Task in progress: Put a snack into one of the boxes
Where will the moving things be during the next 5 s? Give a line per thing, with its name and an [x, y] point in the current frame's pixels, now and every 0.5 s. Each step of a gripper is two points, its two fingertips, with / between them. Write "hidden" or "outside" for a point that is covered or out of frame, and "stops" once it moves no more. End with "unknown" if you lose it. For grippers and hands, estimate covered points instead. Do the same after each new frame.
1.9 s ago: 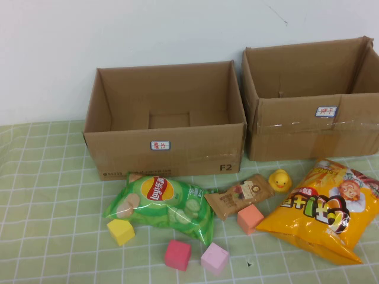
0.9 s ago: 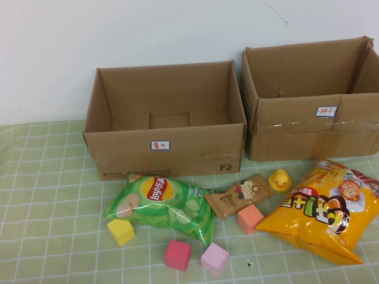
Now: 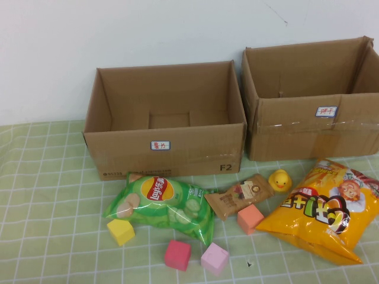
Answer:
green chip bag: [164, 205] [164, 205] [164, 205] [164, 205] [164, 205] [164, 205] [164, 205] [169, 206] [179, 207] [186, 208] [187, 214]
brown snack bar: [240, 196] [240, 196] [240, 196] [240, 196] [240, 196] [240, 196] [240, 196] [243, 196] [251, 196] [255, 195] [255, 196]
yellow cube: [121, 231] [121, 231] [121, 231] [121, 231] [121, 231] [121, 231] [121, 231] [122, 230] [125, 226] [125, 223] [125, 223]
light pink cube: [215, 259] [215, 259] [215, 259] [215, 259] [215, 259] [215, 259] [215, 259] [218, 260] [229, 259] [241, 258] [242, 262]
yellow rubber duck: [280, 180] [280, 180] [280, 180] [280, 180] [280, 180] [280, 180] [280, 180] [281, 180] [286, 179] [290, 178] [291, 178]
robot's left gripper: outside outside outside outside outside [70, 228]/[92, 223] [97, 200]/[128, 195] [128, 205]/[155, 201] [145, 206]/[156, 204] [154, 203]/[159, 202] [163, 206]/[164, 206]

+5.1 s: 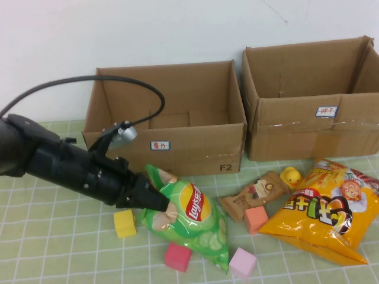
green chip bag: [188, 215] [189, 175] [206, 108] [168, 72] [158, 71] [124, 105] [117, 115] stops
robot's left gripper: [164, 204]/[165, 204] [166, 159]/[166, 159] [176, 93]/[176, 93] [139, 42]/[140, 42] [138, 49]/[138, 49] [121, 50]/[132, 50] [144, 56]/[148, 56] [90, 121]/[90, 121] [143, 211]/[143, 211] [219, 276]/[219, 276] [239, 237]/[239, 237]

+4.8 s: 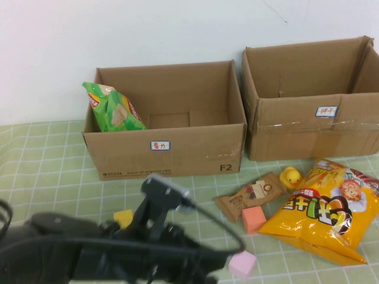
orange snack bag: [326, 211] [326, 211] [326, 211] [326, 211] [322, 210] [317, 209] [311, 209] [303, 205] [293, 205] [280, 220] [266, 235]
brown snack bar: [252, 196] [252, 196] [252, 196] [252, 196] [251, 195] [248, 192] [245, 190] [245, 191] [244, 191] [243, 191] [241, 190]
orange cube: [254, 220] [254, 220] [254, 220] [254, 220] [252, 217] [245, 212] [239, 209] [239, 212] stops
robot's left gripper: [225, 257]/[225, 257] [200, 237]/[200, 238] [101, 262]/[101, 262] outside outside outside outside outside outside stops
robot's right gripper: outside outside [340, 234]/[369, 227] [311, 242]/[337, 223] [307, 238]/[333, 221] [287, 241]/[311, 220] [294, 234]/[308, 222] [297, 223]/[301, 221] [289, 184]/[292, 182] [270, 107]/[273, 105] [260, 218]/[262, 214]

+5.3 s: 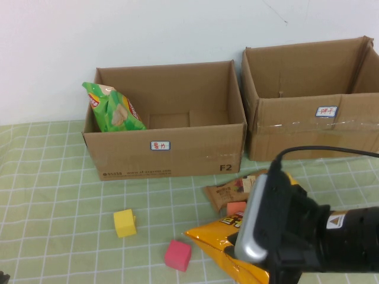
orange snack bag: [258, 244] [259, 241] [261, 239] [266, 227] [266, 201] [240, 144] [205, 87] [185, 81] [172, 108] [169, 115] [169, 115]
robot's right gripper: [231, 251]/[233, 243] [226, 275]/[235, 228] [219, 262]/[230, 220] [225, 235]/[231, 218] [224, 220]/[228, 209] [203, 146]/[208, 135] [151, 65]/[156, 54] [144, 45]/[152, 40] [132, 34]/[155, 18] outside [56, 19]/[56, 19]

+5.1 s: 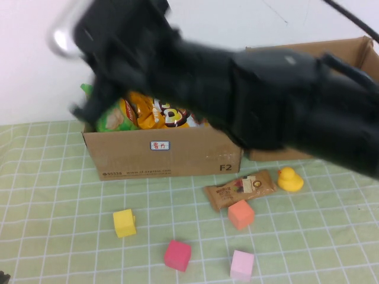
brown snack bar: [240, 190] [240, 190] [240, 190] [240, 190] [240, 190] [240, 190] [240, 190] [240, 190] hidden [268, 188] [268, 188]
orange cube: [241, 214] hidden hidden [241, 214] [241, 214] [241, 214] [241, 214] [241, 214] [256, 220] [279, 237] [279, 237]
yellow rubber duck: [290, 180] [290, 180] [290, 180] [290, 180] hidden hidden hidden hidden hidden [298, 177] hidden
robot's right gripper: [70, 49]/[70, 49] [199, 189]/[199, 189] [248, 225]/[248, 225] outside [296, 192]/[296, 192] [241, 191]/[259, 189] [205, 182]/[224, 176] [189, 191]/[208, 184] [225, 213]/[243, 205] [249, 196]/[272, 191] [257, 185]/[279, 189]

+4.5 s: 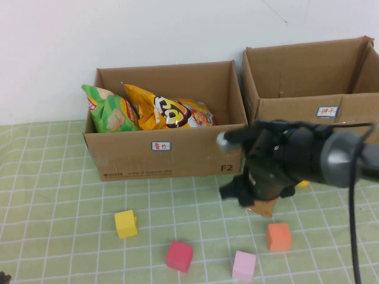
brown snack bar: [268, 188] [268, 188] [268, 188] [268, 187] [267, 186] [266, 187] [263, 191] [255, 193] [250, 193] stops
robot's right gripper: [249, 196]/[272, 191] [257, 185]/[279, 189] [259, 179]/[279, 185] [268, 180]/[290, 187] [262, 186]/[285, 194] [258, 186]/[281, 191] [252, 193]/[278, 203] [242, 193]/[271, 205] [234, 189]/[262, 200] [231, 190]/[259, 199] [230, 195]/[260, 200]

